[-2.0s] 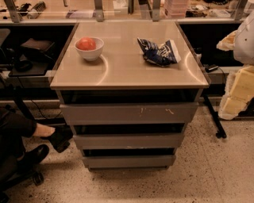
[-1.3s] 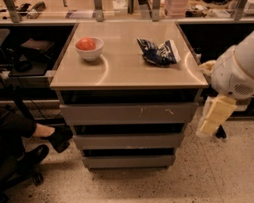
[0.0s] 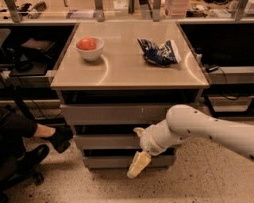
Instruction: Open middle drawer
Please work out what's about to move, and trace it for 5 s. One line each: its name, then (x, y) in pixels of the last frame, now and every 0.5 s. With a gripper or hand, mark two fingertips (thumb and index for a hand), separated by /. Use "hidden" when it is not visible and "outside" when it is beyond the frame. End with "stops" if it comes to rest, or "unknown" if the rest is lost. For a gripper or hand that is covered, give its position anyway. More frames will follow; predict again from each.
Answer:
robot gripper: (134, 130)/(131, 176) (141, 131)/(134, 177) (147, 131)/(139, 176) (153, 131)/(144, 175) (155, 130)/(145, 172) (156, 128)/(145, 167) (156, 126)/(144, 162) (153, 125)/(140, 154) (152, 125)/(139, 154) (151, 125)/(139, 151) (146, 130)/(140, 145)

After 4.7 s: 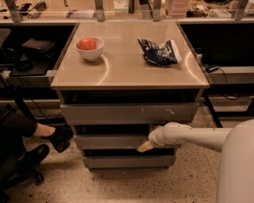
gray drawer: (129, 136) (129, 137) (129, 138) (129, 142) (129, 144) (129, 145) (129, 146) (129, 147) (129, 148) (129, 149) (130, 150)
robot gripper: (150, 125)/(139, 151) (146, 131)/(140, 144) (144, 132)/(141, 141) (145, 141)/(142, 150) (146, 145)/(143, 154) (146, 146)/(143, 155) (147, 149)/(144, 158) (147, 151)/(144, 160) (148, 153)/(145, 162) (148, 156)/(145, 165) (149, 157)/(146, 167)
human hand: outside (1, 105)/(7, 100) outside (4, 104)/(18, 104) outside outside (0, 129)/(3, 128) outside (1, 138)/(5, 135) outside (6, 117)/(21, 119)

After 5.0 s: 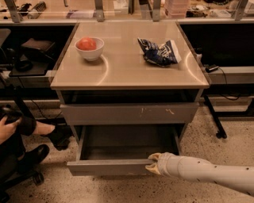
gray drawer: (130, 150) (130, 151) (130, 153) (130, 154) (130, 154) (130, 154) (130, 155) (130, 157) (130, 159) (130, 161) (130, 163)
robot gripper: (149, 157)/(146, 167) (150, 160)/(147, 170) (151, 162)/(147, 173) (152, 164)/(148, 175) (152, 164)/(148, 175) (153, 165)/(149, 176) (153, 167)/(149, 178) (153, 171)/(150, 182) (153, 175)/(150, 186) (153, 179)/(150, 191) (153, 182)/(150, 193)
human hand: (6, 117)/(21, 119) (5, 123)/(20, 125) (5, 129)/(19, 130) (4, 133)/(19, 134) outside outside (0, 133)/(4, 130) outside outside outside outside

